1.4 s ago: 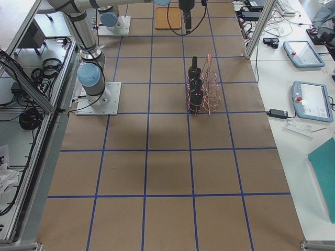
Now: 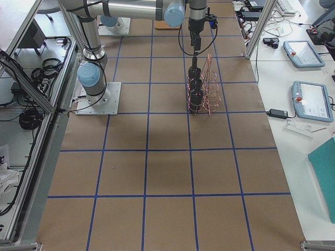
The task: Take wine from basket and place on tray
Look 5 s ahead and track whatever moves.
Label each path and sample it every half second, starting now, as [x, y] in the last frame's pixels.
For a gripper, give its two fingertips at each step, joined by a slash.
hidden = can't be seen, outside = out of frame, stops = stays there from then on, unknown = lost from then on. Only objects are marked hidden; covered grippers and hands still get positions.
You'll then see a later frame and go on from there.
dark wine bottle: [196, 87] [196, 87] [196, 87] [196, 87] [196, 87] [196, 87] [196, 87] [197, 86] [197, 86] [190, 69] [183, 51]
robot's right gripper: [193, 47]/[196, 56] [189, 45]/[194, 54] [189, 49]/[194, 59] [187, 54]/[191, 65] [192, 58]/[196, 69] [196, 63]/[200, 74] [195, 68]/[198, 77] [196, 72]/[198, 78] [196, 75]/[197, 79] [196, 65]/[197, 69] [184, 38]/[185, 42]

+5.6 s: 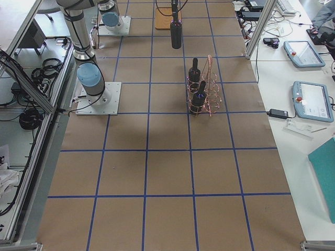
dark wine bottle: [176, 33] [175, 35] [175, 36] [175, 37] [176, 39] stops
robot's left gripper: outside outside outside outside outside outside outside [176, 4]/[177, 10] [179, 15]/[179, 22] [180, 21]/[180, 28] [178, 25]/[178, 30]
robot's right gripper: [175, 15]/[174, 18] [175, 17]/[174, 20] [174, 21]/[173, 24] [174, 24]/[173, 26] [175, 22]/[173, 27] [182, 15]/[182, 24] [193, 23]/[196, 31] [194, 27]/[197, 34] [194, 27]/[197, 35] [193, 28]/[196, 36] [190, 26]/[192, 35]

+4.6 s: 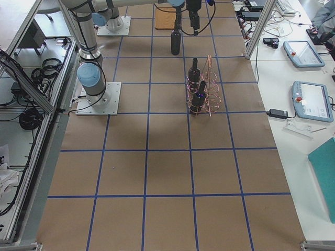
dark wine bottle: [176, 40] [176, 40] [176, 40] [175, 40] [177, 28] [176, 19] [174, 11] [173, 4] [170, 5] [168, 7] [167, 8]
robot's left gripper: [179, 22]/[179, 28] [178, 25]/[178, 30] [177, 26]/[177, 30] [177, 26]/[176, 29] [179, 14]/[178, 16] outside outside outside outside outside outside
robot's right gripper: [193, 28]/[196, 36] [187, 26]/[190, 35] [185, 23]/[187, 33] [185, 22]/[186, 33] [188, 28]/[190, 38] [190, 32]/[192, 41] [189, 29]/[191, 38] [181, 27]/[183, 37] [179, 28]/[181, 37] [177, 28]/[179, 37] [179, 30]/[181, 40]

